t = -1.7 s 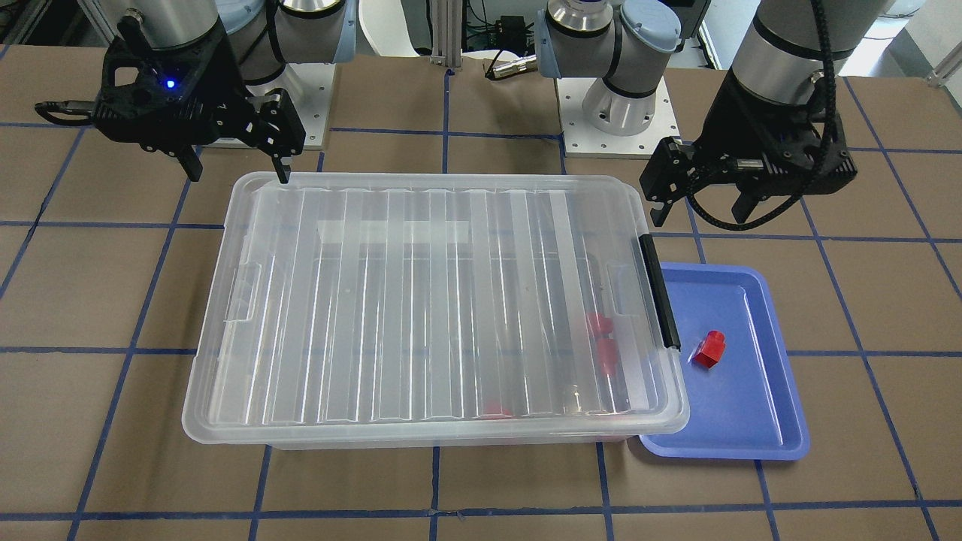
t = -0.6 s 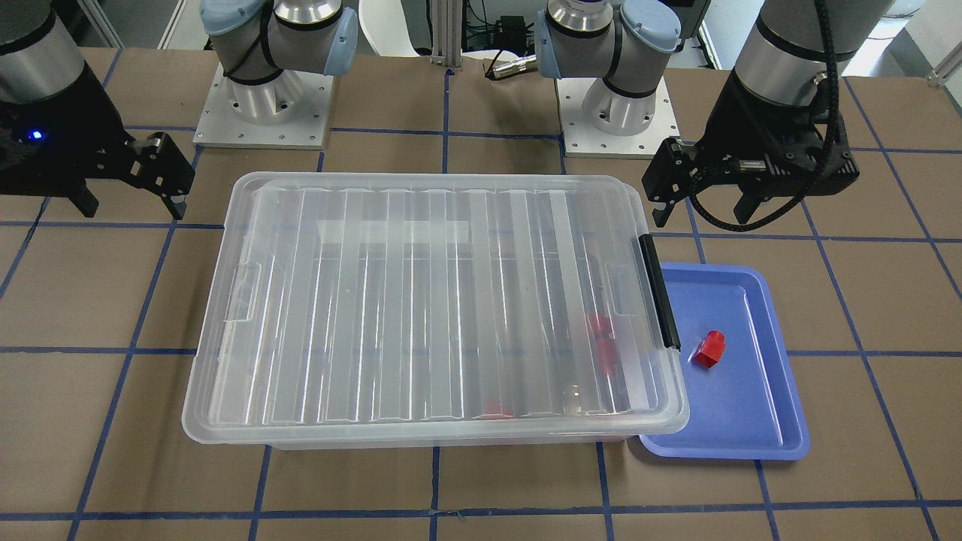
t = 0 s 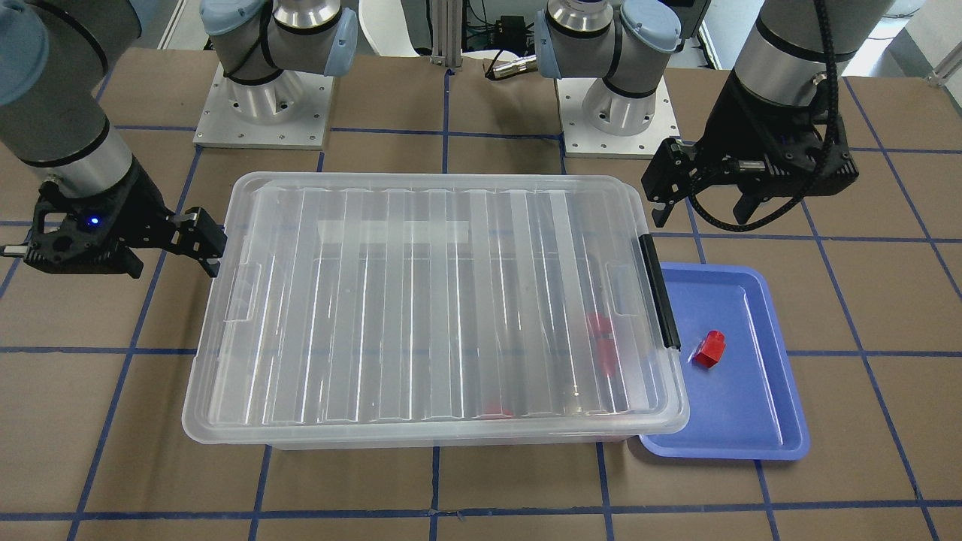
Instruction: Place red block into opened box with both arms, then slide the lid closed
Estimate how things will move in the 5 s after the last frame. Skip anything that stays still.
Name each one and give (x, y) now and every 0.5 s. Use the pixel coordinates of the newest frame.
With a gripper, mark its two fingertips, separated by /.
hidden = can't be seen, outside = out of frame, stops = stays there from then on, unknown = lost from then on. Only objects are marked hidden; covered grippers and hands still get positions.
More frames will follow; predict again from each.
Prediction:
clear plastic lid: (434, 302) (434, 302) (434, 302) (434, 302) (431, 302) (406, 301) (343, 299) (312, 297) (282, 295) (271, 295) (271, 295)
red block: (709, 349) (709, 349) (709, 349) (709, 349) (709, 349) (709, 349) (709, 349) (709, 349) (709, 349) (706, 340) (702, 326)
robot's left gripper: (733, 219)/(659, 221) (733, 219)/(658, 221) (733, 219)/(658, 221) (734, 218)/(659, 220) (769, 220)/(697, 224) (813, 252)/(755, 248) (790, 327)/(739, 312) (757, 354)/(709, 335) (734, 359)/(690, 341) (719, 359)/(700, 352) (756, 350)/(736, 343)
robot's right gripper: (215, 272)/(144, 272) (228, 285)/(161, 287) (232, 289)/(167, 291) (232, 290)/(166, 292) (223, 304)/(157, 306) (188, 307)/(118, 309) (127, 305)/(56, 304) (74, 298)/(2, 298) (54, 294)/outside (41, 285)/outside outside

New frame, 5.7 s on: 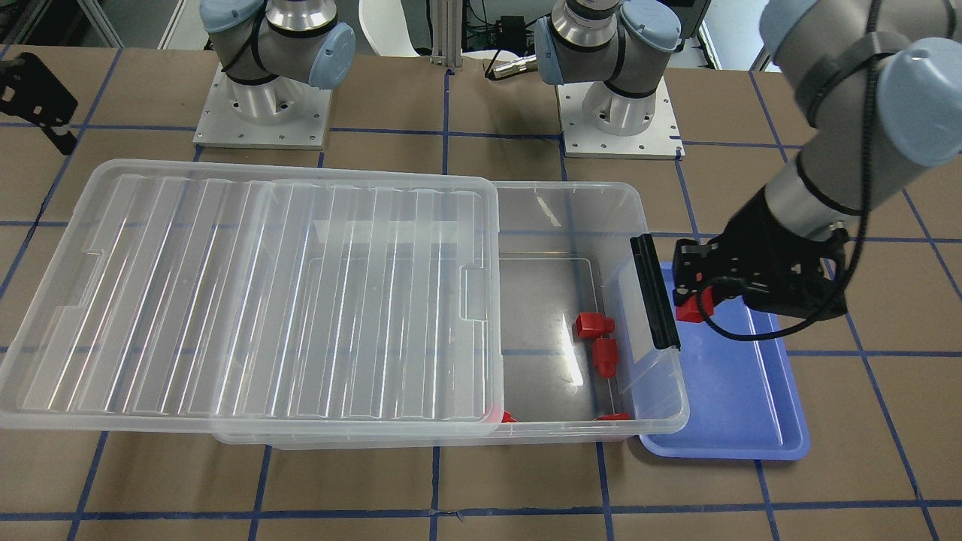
clear plastic lid: (271, 295) (271, 295) (271, 295) (271, 295) (271, 295) (271, 295) (271, 295) (271, 295) (281, 295) (335, 299) (390, 302)
red block: (694, 307) (610, 329) (566, 342) (535, 351) (532, 353) stops
robot's left gripper: (700, 304)/(676, 300) (612, 329)/(589, 327) (589, 340)/(567, 339) (607, 340)/(555, 337) (649, 330)/(582, 328) (697, 281)/(618, 278) (742, 223)/(668, 218) (738, 232)/(665, 228) (738, 231)/(663, 227) (747, 225)/(671, 227) (746, 223)/(671, 226)
robot's right gripper: (72, 150)/outside (200, 161)/(118, 152) (227, 166)/(147, 158) (226, 169)/(145, 161) (196, 175)/(112, 170) (44, 188)/outside outside (34, 264)/outside (49, 267)/outside (94, 278)/(27, 282) (164, 289)/(97, 291)

